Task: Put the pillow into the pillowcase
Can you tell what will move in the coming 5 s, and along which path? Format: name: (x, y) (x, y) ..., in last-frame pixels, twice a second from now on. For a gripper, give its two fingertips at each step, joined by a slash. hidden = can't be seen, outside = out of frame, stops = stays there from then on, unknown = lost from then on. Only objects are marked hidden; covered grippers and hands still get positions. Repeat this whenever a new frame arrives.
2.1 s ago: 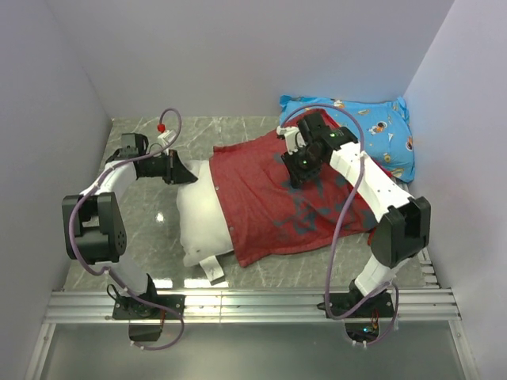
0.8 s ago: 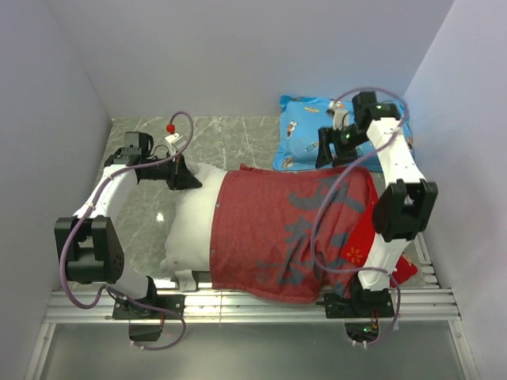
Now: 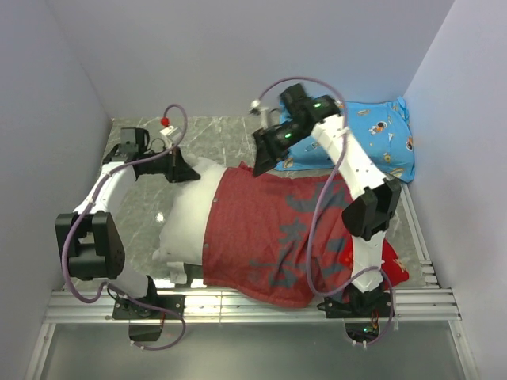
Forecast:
white pillow: (255, 228) (233, 219) (233, 219) (233, 219) (233, 219) (233, 219) (236, 219) (244, 220) (254, 221) stops
red patterned pillowcase: (288, 234) (267, 223) (267, 223) (268, 223) (272, 221) (278, 219) (275, 221) (281, 223) (290, 226) stops
robot's left gripper: (199, 176)/(199, 176) (164, 176)/(165, 177) (164, 176)/(164, 176) (164, 177)/(165, 177) (164, 176)/(165, 176) (164, 177)/(165, 177) (176, 176)/(177, 176) (186, 171)/(186, 172) (201, 172)/(202, 173) stops
robot's right gripper: (254, 174)/(262, 169) (343, 186)/(362, 176) (319, 245)/(332, 227) (322, 230)/(323, 227) (363, 194)/(363, 194) (390, 146)/(418, 139) (293, 165)/(309, 157) (281, 175)/(282, 175) (263, 171)/(276, 168) (296, 184)/(298, 183) (265, 174)/(277, 168)

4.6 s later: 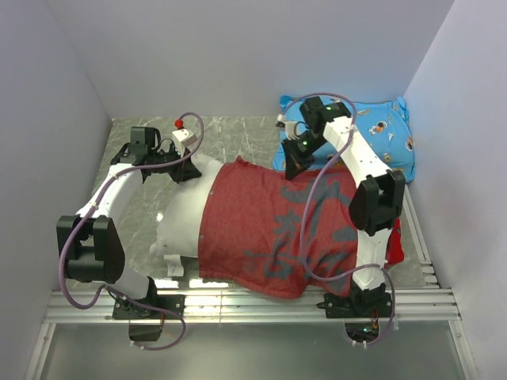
white pillow: (256, 223) (256, 224) (255, 223) (252, 220) (253, 221) (255, 221) (255, 221) (255, 220) (254, 217) (255, 200) (257, 190)
red patterned pillowcase: (292, 227) (292, 228) (289, 227) (284, 224) (286, 226) (289, 226) (289, 226) (289, 225) (287, 221) (284, 202) (285, 188)
robot's left gripper: (201, 174)/(202, 174) (202, 173)/(202, 173) (203, 173)/(204, 173) (203, 170)/(204, 171) (204, 169)/(204, 170) (205, 170)/(206, 170) (206, 169)/(206, 170) (206, 169)/(207, 170) (212, 168)/(212, 169) (211, 157)/(212, 157) (187, 166)/(194, 165)
robot's right gripper: (286, 180)/(286, 180) (276, 181)/(290, 177) (279, 176)/(279, 176) (266, 181)/(266, 181) (278, 191)/(280, 190) (291, 181)/(291, 181) (289, 170)/(289, 170) (291, 178)/(291, 178) (253, 166)/(253, 166) (253, 125)/(253, 125) (221, 136)/(238, 127)

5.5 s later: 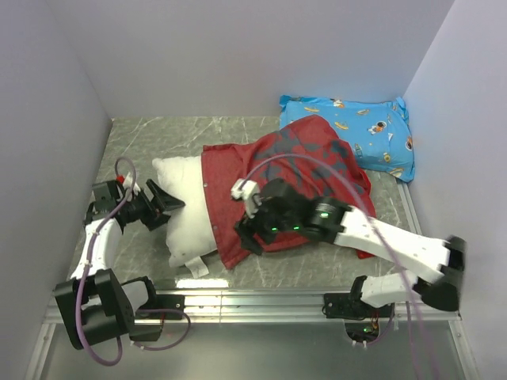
white pillow: (257, 194) (259, 196) (262, 196) (266, 209) (251, 217) (254, 217) (252, 221) (262, 193) (269, 196) (270, 207) (270, 214)
red patterned pillowcase: (287, 188) (287, 188) (283, 193) (281, 212) (269, 219) (274, 221) (273, 227) (290, 202) (292, 205) (290, 215) (290, 221)
robot's left gripper: (173, 217)/(184, 203) (178, 227)/(185, 211) (195, 207)/(195, 207) (204, 195)/(204, 195) (164, 182)/(164, 182) (178, 195)/(180, 199) (173, 182)/(184, 193) (125, 117)/(146, 121) (165, 130)/(178, 157) (178, 146)/(184, 178) (192, 169)/(192, 186)
robot's right gripper: (241, 244)/(253, 225) (237, 235)/(237, 235) (187, 222)/(187, 222) (180, 233)/(180, 232) (295, 154)/(314, 143) (280, 153)/(295, 146) (265, 197)/(266, 196) (267, 149)/(267, 149) (265, 188)/(265, 188) (267, 200)/(267, 200) (265, 208)/(265, 207)

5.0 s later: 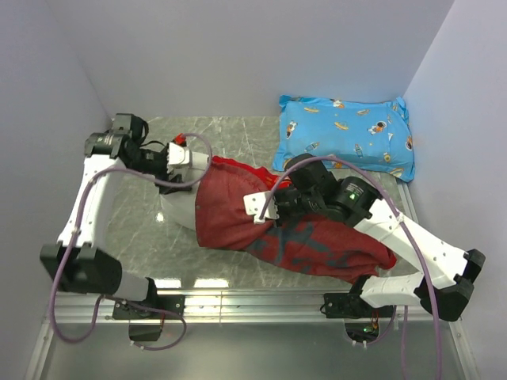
white pillow: (270, 214) (271, 216) (271, 216) (271, 216) (271, 216) (271, 215) (269, 215) (264, 216) (266, 216) (261, 215) (255, 211)
red patterned pillowcase: (290, 221) (293, 221) (293, 221) (293, 221) (293, 221) (292, 221) (290, 221) (289, 220) (293, 221) (285, 221) (277, 217)
robot's left gripper: (191, 166)/(191, 188) (189, 186)/(189, 188) (190, 183)/(190, 185) (190, 183)/(190, 184) (190, 183)/(190, 184) (193, 182)/(193, 184) (200, 173)/(200, 175) (197, 185)/(197, 187) (198, 184)/(199, 186) (201, 180)/(201, 182) (199, 173)/(200, 175)
robot's right gripper: (266, 207)/(266, 207) (275, 172)/(287, 146) (308, 203)/(315, 181) (310, 201)/(316, 186) (314, 196)/(319, 182) (313, 195)/(313, 195) (255, 183)/(255, 183) (285, 182)/(289, 175) (256, 186)/(262, 169) (236, 187)/(236, 187) (219, 166)/(219, 166)

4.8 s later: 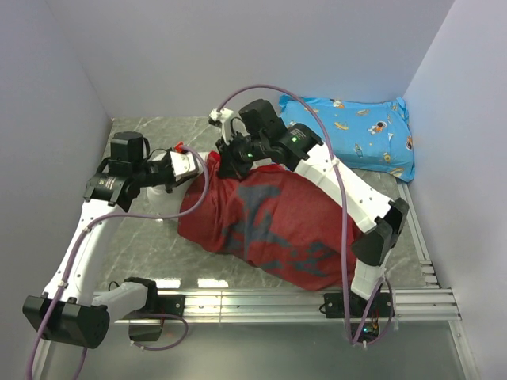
white pillow: (255, 213) (255, 209) (261, 207) (265, 207) (265, 207) (264, 207) (269, 207) (273, 207) stops
red patterned pillowcase: (276, 222) (279, 212) (289, 207) (295, 206) (295, 205) (290, 209) (298, 208) (305, 208) stops
robot's left gripper: (202, 172)/(202, 174) (200, 178)/(200, 179) (205, 181)/(205, 183) (207, 184)/(207, 186) (207, 182)/(207, 184) (211, 177)/(211, 179) (211, 179)/(211, 181) (211, 181)/(211, 183) (215, 175)/(215, 176) (214, 179)/(214, 181) (214, 180)/(214, 182)
robot's right gripper: (218, 174)/(218, 174) (226, 165)/(226, 165) (219, 149)/(219, 149) (246, 150)/(259, 133) (267, 168)/(267, 167) (217, 158)/(217, 158) (225, 144)/(238, 131) (320, 162)/(328, 149) (251, 162)/(251, 162) (304, 158)/(319, 136) (303, 170)/(303, 170)

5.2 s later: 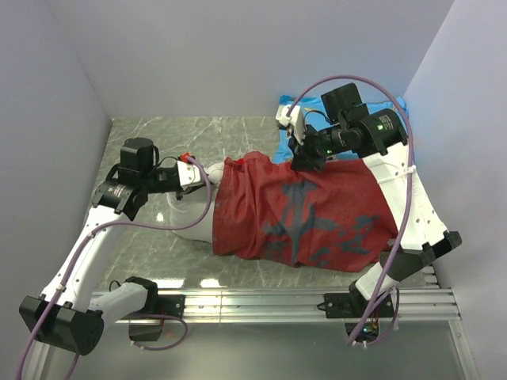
white pillow: (275, 209) (271, 215) (265, 204) (252, 195) (253, 195) (258, 195) (253, 205) (213, 200) (177, 163) (184, 173) (192, 183)
red patterned pillowcase: (306, 211) (295, 222) (292, 198) (283, 189) (281, 188) (282, 188) (272, 205) (237, 208) (211, 159) (215, 163) (218, 167)
robot's left gripper: (214, 180)/(215, 181) (216, 171)/(217, 173) (203, 165)/(204, 165) (152, 158)/(170, 162) (153, 193)/(171, 203) (184, 206)/(184, 206) (202, 198)/(202, 198) (154, 157)/(154, 157) (135, 161)/(135, 161) (165, 204)/(175, 210) (128, 156)/(148, 158)
robot's right gripper: (290, 167)/(290, 167) (247, 173)/(247, 173) (261, 125)/(264, 122) (280, 198)/(291, 180) (287, 228)/(296, 212) (259, 208)/(259, 208) (223, 199)/(223, 199) (192, 152)/(192, 152) (200, 123)/(200, 123) (246, 209)/(250, 196) (200, 142)/(212, 123)

